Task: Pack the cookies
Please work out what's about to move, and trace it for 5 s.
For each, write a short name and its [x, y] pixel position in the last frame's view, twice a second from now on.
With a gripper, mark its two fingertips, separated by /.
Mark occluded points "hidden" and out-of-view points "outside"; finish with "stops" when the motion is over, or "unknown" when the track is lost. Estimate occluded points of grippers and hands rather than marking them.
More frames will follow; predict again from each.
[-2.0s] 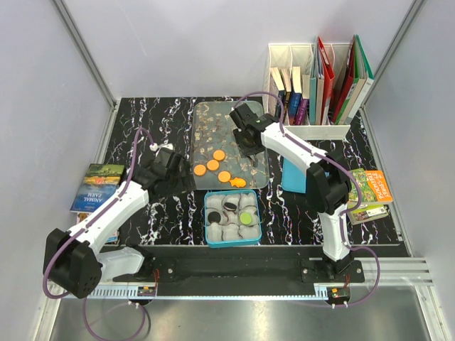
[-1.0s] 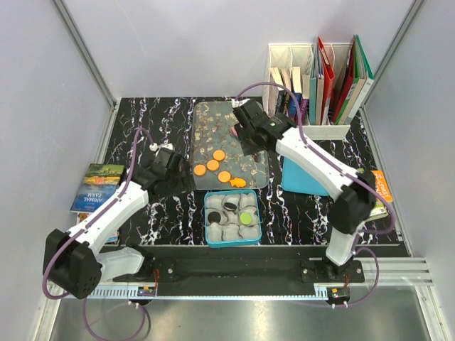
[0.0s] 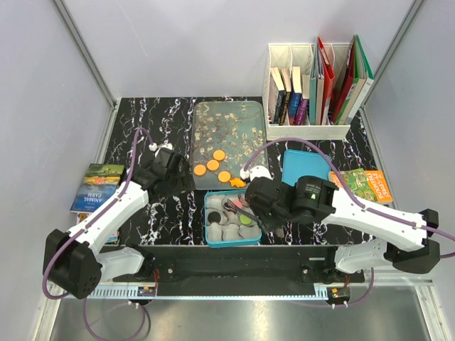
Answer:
pink round cookie: [238, 203] [236, 219] [234, 227] [233, 230] stops
black tongs: [250, 216] [251, 232] [249, 235] [248, 235] [249, 234] [241, 189] [230, 163] [227, 160] stops
robot's right gripper: [261, 224]/[268, 220] [258, 239]/[265, 234] [256, 246]/[263, 241] [255, 246]/[263, 241] [254, 244]/[265, 236] [247, 197]/[258, 192] [234, 172]/[243, 168] [230, 167]/[239, 163] [228, 167]/[237, 163] [231, 167]/[240, 163] [233, 169]/[240, 166]

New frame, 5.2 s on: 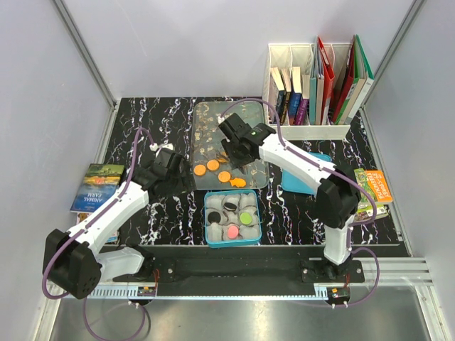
orange round cookie: [223, 156] [229, 154] [234, 183] [230, 203] [224, 203] [217, 200] [215, 201] stops
black tongs: [230, 159] [238, 162] [247, 191] [243, 211] [237, 213] [230, 212] [229, 212] [228, 212] [245, 181] [281, 161] [262, 153]
robot's right gripper: [235, 167]/[241, 164] [247, 162]/[254, 159] [257, 201]/[264, 197] [252, 222]/[259, 218] [243, 222]/[250, 218] [235, 218]/[242, 214] [236, 218]/[243, 214] [232, 218]/[245, 211] [247, 194]/[259, 190] [280, 164]/[283, 164] [286, 171]/[289, 172]

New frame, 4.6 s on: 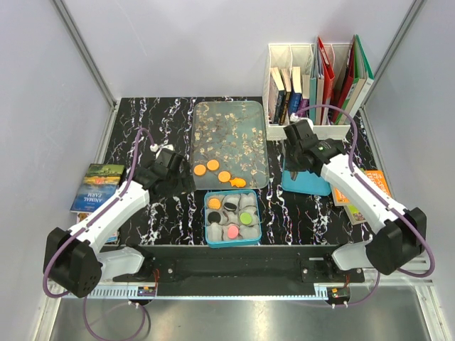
black tongs: [289, 158] [250, 151] [211, 144] [174, 154] [168, 162] [163, 170] [158, 179] stops
robot's left gripper: [168, 193]/[192, 188] [167, 193]/[191, 188] [146, 180]/[172, 171] [129, 189]/[154, 176] [127, 192]/[153, 179] [129, 195]/[154, 182] [130, 194]/[155, 181] [151, 184]/[176, 175] [182, 181]/[207, 179] [193, 178]/[218, 178] [191, 178]/[216, 177]
robot's right gripper: [288, 166]/[291, 166] [280, 163]/[283, 163] [215, 152]/[218, 152] [177, 161]/[180, 160] [168, 179]/[170, 178] [161, 188]/[176, 180] [167, 188]/[185, 177] [225, 145]/[250, 138] [289, 180]/[291, 180] [291, 188]/[295, 189] [284, 187]/[290, 187]

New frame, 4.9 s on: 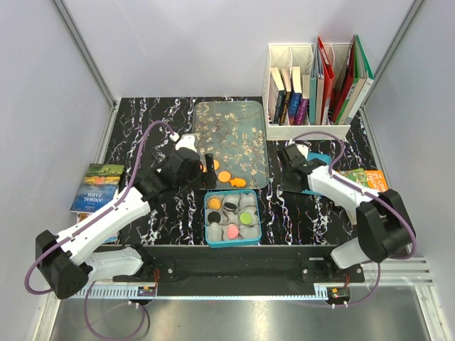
blue square lid: [306, 173] [306, 173] [307, 172] [308, 161] [289, 137] [262, 121] [270, 113] [270, 108] [256, 117] [247, 123] [249, 122]
robot's left gripper: [191, 178]/[216, 177] [190, 180]/[215, 179] [189, 180]/[214, 179] [188, 181]/[213, 180] [191, 175]/[215, 171] [187, 167]/[202, 159] [202, 147]/[210, 142] [231, 149]/[234, 143] [219, 144]/[219, 139] [220, 141]/[221, 135] [229, 140]/[229, 133]
robot's right gripper: [285, 188]/[291, 188] [281, 182]/[285, 183] [282, 182]/[282, 182] [288, 159]/[288, 159] [278, 144]/[278, 144] [278, 125]/[278, 125] [282, 116]/[282, 116] [285, 113]/[285, 113] [259, 118]/[259, 118] [248, 120]/[248, 120] [248, 120]/[248, 120]

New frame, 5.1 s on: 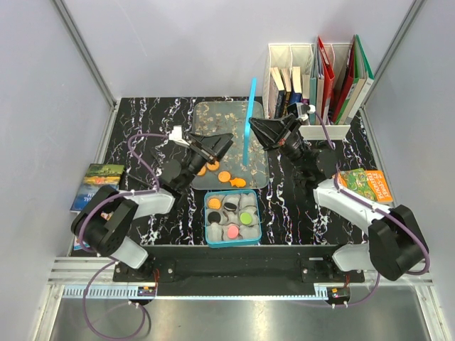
blue square lid: [250, 121] [251, 120] [256, 126] [265, 131] [323, 118] [283, 144] [256, 157] [255, 156] stops
robot's left gripper: [232, 140]/[231, 133] [247, 139]/[246, 130] [253, 135]/[251, 126] [244, 132]/[241, 125] [205, 134]/[203, 130] [207, 150]/[211, 148] [206, 160]/[213, 159] [202, 156]/[212, 154] [200, 161]/[211, 159] stops
robot's right gripper: [249, 120]/[249, 120] [250, 119]/[250, 119] [251, 123]/[251, 123] [259, 129]/[259, 129] [299, 115]/[299, 115] [302, 165]/[302, 165] [303, 176]/[303, 176] [284, 164]/[298, 168] [275, 153]/[284, 155] [273, 153]/[281, 156] [271, 155]/[274, 157]

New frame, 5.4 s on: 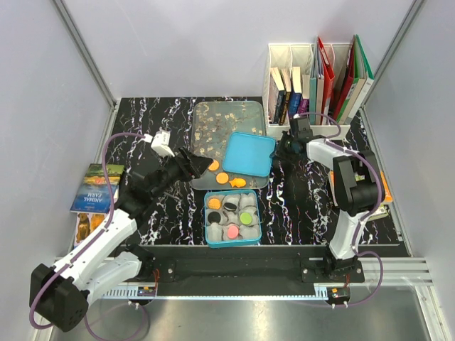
blue square lid: [249, 154] [253, 140] [256, 136] [258, 139] [256, 144] [258, 151] [258, 153] [257, 158] [257, 162] [242, 147] [220, 125]
robot's left gripper: [199, 161]/[212, 159] [199, 161]/[211, 160] [193, 140]/[213, 146] [215, 155]/[228, 167] [242, 171]/[246, 181] [247, 171]/[249, 180] [254, 180]/[255, 188] [250, 169]/[251, 176] [250, 169]/[250, 170] [242, 163]/[242, 164] [181, 120]/[183, 120]
robot's right gripper: [272, 157]/[272, 157] [276, 146]/[276, 146] [287, 133]/[287, 133] [285, 142]/[285, 142] [285, 150]/[285, 150] [287, 155]/[287, 155] [287, 155]/[287, 155] [287, 162]/[287, 162] [288, 166]/[288, 166] [280, 143]/[299, 153] [285, 143]/[301, 153]

